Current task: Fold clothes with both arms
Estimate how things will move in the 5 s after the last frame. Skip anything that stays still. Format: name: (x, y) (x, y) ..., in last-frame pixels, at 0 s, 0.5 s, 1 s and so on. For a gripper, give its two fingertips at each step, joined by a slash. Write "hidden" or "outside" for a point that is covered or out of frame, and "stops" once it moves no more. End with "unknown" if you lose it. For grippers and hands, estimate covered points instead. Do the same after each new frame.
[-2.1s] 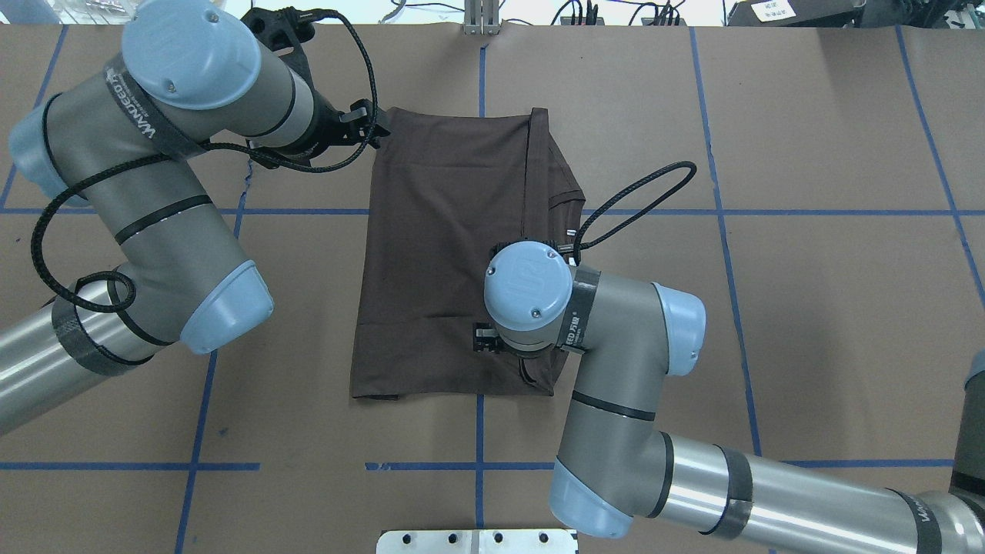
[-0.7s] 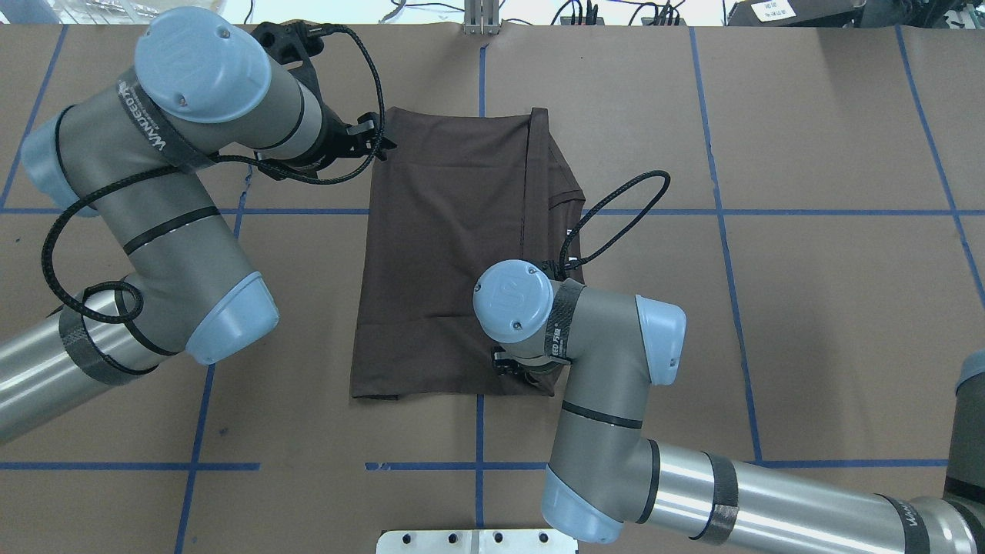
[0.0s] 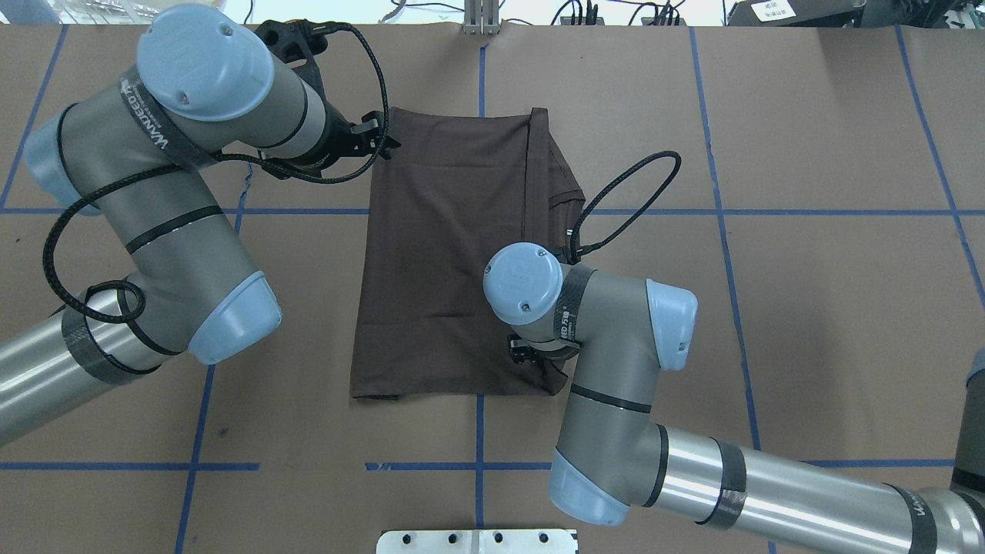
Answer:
robot's left gripper: (321, 170)/(384, 153) (324, 169)/(387, 152) (327, 182)/(390, 165) (343, 299)/(400, 274) (342, 366)/(395, 336) (345, 388)/(394, 358) (339, 392)/(387, 363) (342, 390)/(382, 365) (356, 383)/(373, 373) (368, 378)/(370, 377) (370, 378)/(372, 377)
robot's right gripper: (547, 358)/(603, 348) (614, 338)/(673, 325) (582, 293)/(645, 282) (541, 288)/(607, 284) (529, 288)/(595, 289) (529, 290)/(595, 291) (530, 290)/(596, 291) (531, 290)/(597, 292) (532, 289)/(598, 290) (534, 287)/(600, 289) (526, 290)/(591, 307)

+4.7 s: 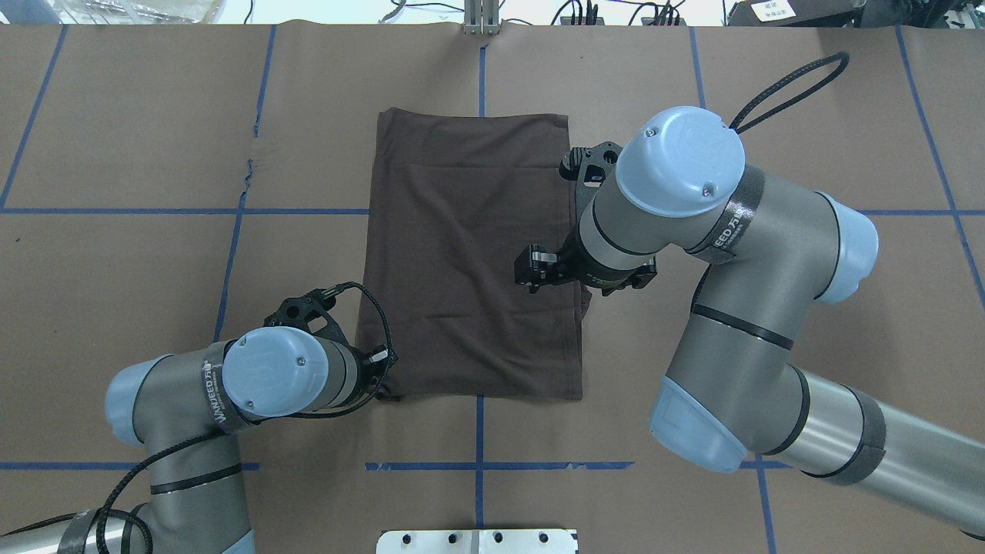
robot's right gripper: (534, 287)/(600, 290) (521, 297)/(582, 327) (520, 318)/(566, 364) (512, 331)/(552, 377) (514, 351)/(552, 396) (516, 360)/(551, 407) (516, 361)/(550, 406) (519, 367)/(544, 400) (519, 371)/(537, 395) (523, 378)/(525, 381) (525, 377)/(526, 379)

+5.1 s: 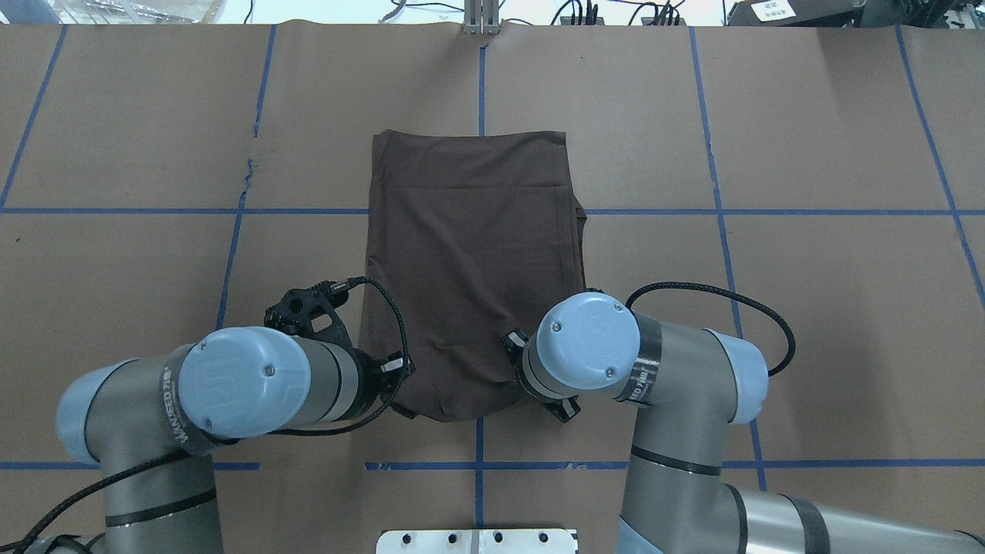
dark brown shirt: (469, 277) (467, 315) (462, 304) (468, 280) (470, 265) (468, 262) stops
robot's left gripper: (386, 383)/(388, 382) (392, 450)/(394, 449) (381, 411)/(384, 410) (370, 308)/(372, 307) (366, 253)/(367, 252) (368, 247)/(370, 246) (357, 205)/(364, 202) (289, 132)/(341, 114) (292, 140)/(348, 121) (358, 221)/(409, 195) (392, 235)/(439, 210)
robot's right gripper: (528, 381)/(530, 384) (533, 411)/(535, 413) (537, 352)/(539, 354) (528, 284)/(530, 287) (515, 248)/(517, 250) (510, 240)/(512, 242) (508, 187)/(514, 194) (522, 102)/(557, 138) (556, 71)/(599, 107) (644, 47)/(694, 74) (663, 42)/(713, 67)

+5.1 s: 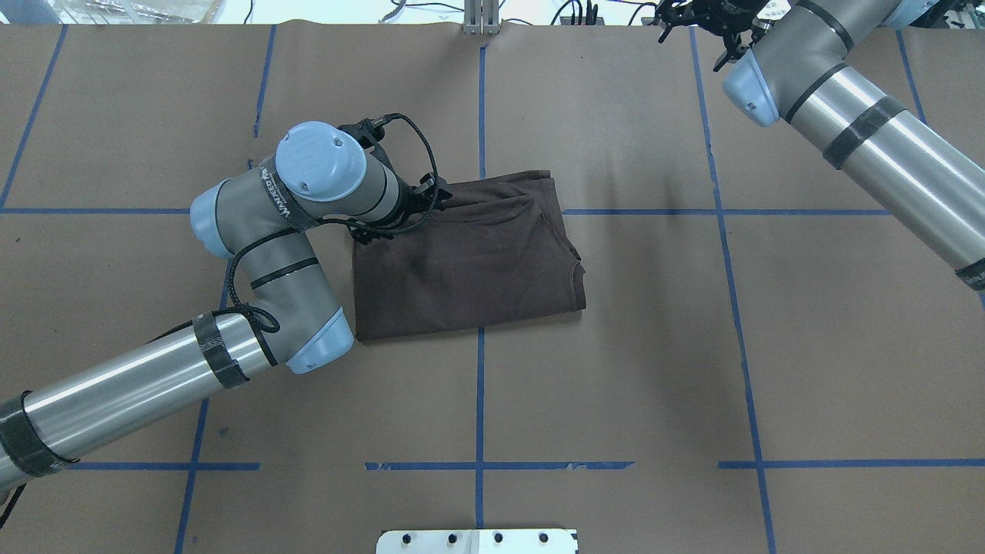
robot's left gripper: (391, 231)/(438, 206) (385, 181)/(429, 157) (328, 106)/(376, 86) (169, 50)/(224, 42) outside/(47, 49) outside outside outside outside stops
robot's right gripper: (663, 41)/(713, 67) (662, 39)/(713, 65) (682, 52)/(733, 76) (795, 96)/(849, 106) (967, 132)/outside outside outside outside outside outside outside

